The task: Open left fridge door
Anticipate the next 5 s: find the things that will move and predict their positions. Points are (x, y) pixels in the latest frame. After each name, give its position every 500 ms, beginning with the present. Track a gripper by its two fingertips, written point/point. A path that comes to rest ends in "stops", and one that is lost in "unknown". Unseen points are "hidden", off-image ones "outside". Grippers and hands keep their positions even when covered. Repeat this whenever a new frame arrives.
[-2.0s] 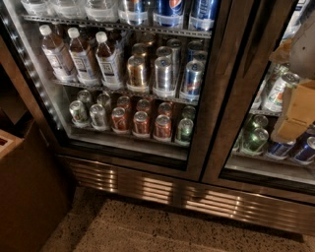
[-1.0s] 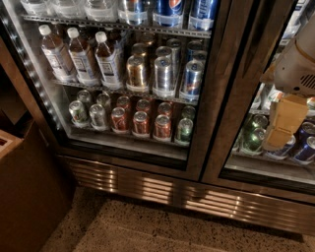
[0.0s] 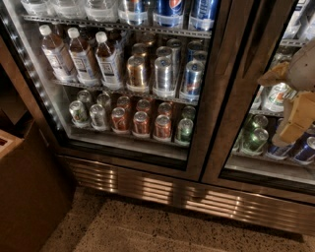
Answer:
robot gripper: (258, 81)/(274, 143) (255, 80)/(275, 139) (254, 79)/(270, 138) (253, 91)/(269, 159) (250, 104)/(267, 179) (251, 105)/(272, 179) (251, 108)/(284, 179) (248, 101)/(285, 171) (254, 94)/(293, 169) (269, 79)/(309, 162) (275, 74)/(313, 159)

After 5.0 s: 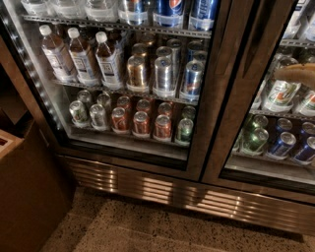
robot gripper: (275, 74)/(313, 159) (268, 70)/(306, 155) (266, 67)/(300, 151) (255, 65)/(290, 150) (254, 63)/(285, 149) (257, 61)/(283, 148) (260, 59)/(281, 147) (265, 47)/(287, 139) (262, 40)/(285, 136) (249, 42)/(275, 139) (230, 46)/(260, 145)

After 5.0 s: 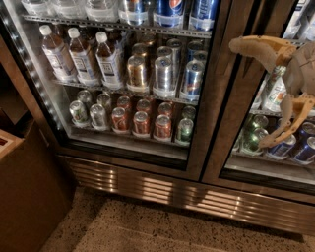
steel-framed glass fridge door: (126, 79) (126, 79) (126, 79) (126, 79) (126, 79) (126, 79) (126, 79) (126, 79) (126, 79) (126, 79) (145, 79)
robot gripper: (230, 46)/(260, 145) (228, 46)/(259, 142) (224, 46)/(259, 134) (226, 45)/(261, 129) (230, 43)/(261, 127) (237, 42)/(262, 126) (243, 40)/(262, 125) (244, 35)/(256, 119) (238, 35)/(249, 121) (239, 35)/(248, 120) (251, 34)/(250, 118)

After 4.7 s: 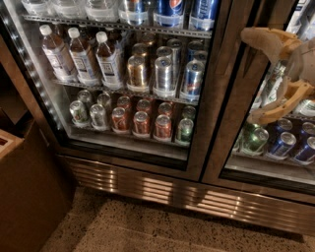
steel-framed glass fridge door: (126, 79) (154, 79) (163, 80) (163, 80) (163, 80) (163, 80) (163, 80) (163, 80) (163, 80) (161, 79) (155, 80)
robot gripper: (242, 35)/(248, 119) (256, 34)/(251, 117) (261, 34)/(249, 107) (262, 34)/(245, 93) (261, 34)/(246, 73) (261, 36)/(251, 65) (260, 37)/(253, 63) (260, 37)/(253, 63) (260, 37)/(253, 64) (247, 50)/(250, 65) (248, 59)/(249, 68)

